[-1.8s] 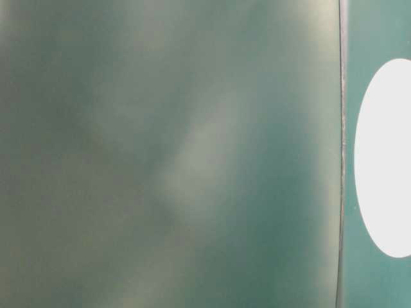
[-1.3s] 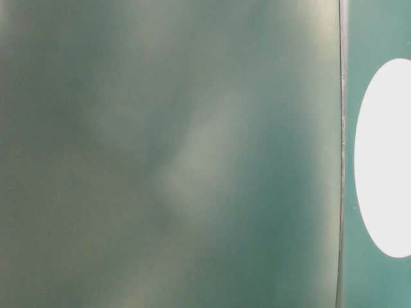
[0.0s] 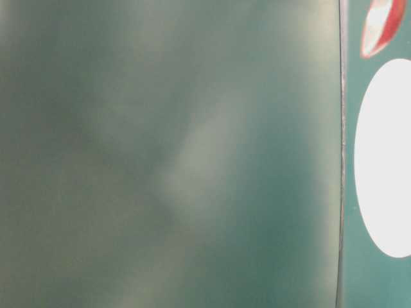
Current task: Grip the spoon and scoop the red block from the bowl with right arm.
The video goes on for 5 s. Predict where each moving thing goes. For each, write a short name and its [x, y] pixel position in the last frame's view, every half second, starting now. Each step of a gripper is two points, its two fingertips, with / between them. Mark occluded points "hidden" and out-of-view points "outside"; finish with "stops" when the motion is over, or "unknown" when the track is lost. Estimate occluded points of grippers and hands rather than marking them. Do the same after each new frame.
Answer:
red plastic spoon: [383, 21] [272, 39] [276, 57] [313, 98] [334, 93] [354, 88] [373, 84] [382, 83] [387, 128] [378, 114] [377, 88]
robot's right gripper: outside outside [210, 2]/[221, 14] [247, 73]/[255, 74] [267, 80]/[268, 77] [300, 71]/[297, 69] [325, 74]/[319, 72] [343, 79]/[334, 77] [346, 131]/[336, 123] [330, 107]/[322, 102] [338, 79]/[330, 76]

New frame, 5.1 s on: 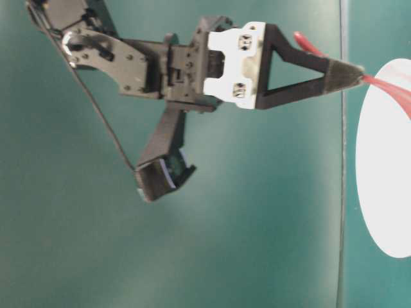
red plastic spoon: [376, 82] [378, 82] [380, 83] [382, 101] [378, 158] [374, 167] [370, 167] [358, 166] [333, 156] [298, 145] [262, 134]
red block: hidden hidden hidden hidden [409, 230] [407, 231] [397, 228] [374, 223] [338, 203] [297, 188] [256, 175]
white bowl: [388, 158] [388, 158] [388, 158] [387, 159] [385, 166] [384, 166] [386, 158] stops
robot's right gripper: [330, 76]/[323, 73] [317, 74]/[312, 70] [324, 73]/[318, 69] [341, 99]/[333, 93] [324, 162]/[319, 149] [320, 167]/[317, 154] [309, 156]/[307, 143] [301, 153]/[300, 141] [287, 129]/[287, 120] [265, 91]/[270, 87] [214, 96]/[226, 92]

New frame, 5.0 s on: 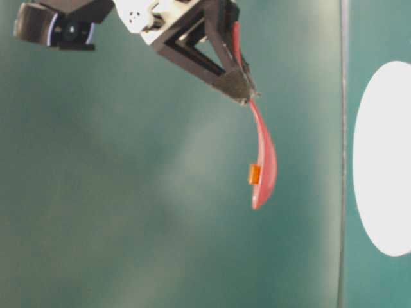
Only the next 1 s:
red plastic spoon: [263, 133] [248, 139] [227, 136]
red block: [256, 175] [243, 180] [218, 177]
robot's right gripper: [215, 96]/[226, 92] [200, 101]/[213, 97] [177, 97]/[193, 94]

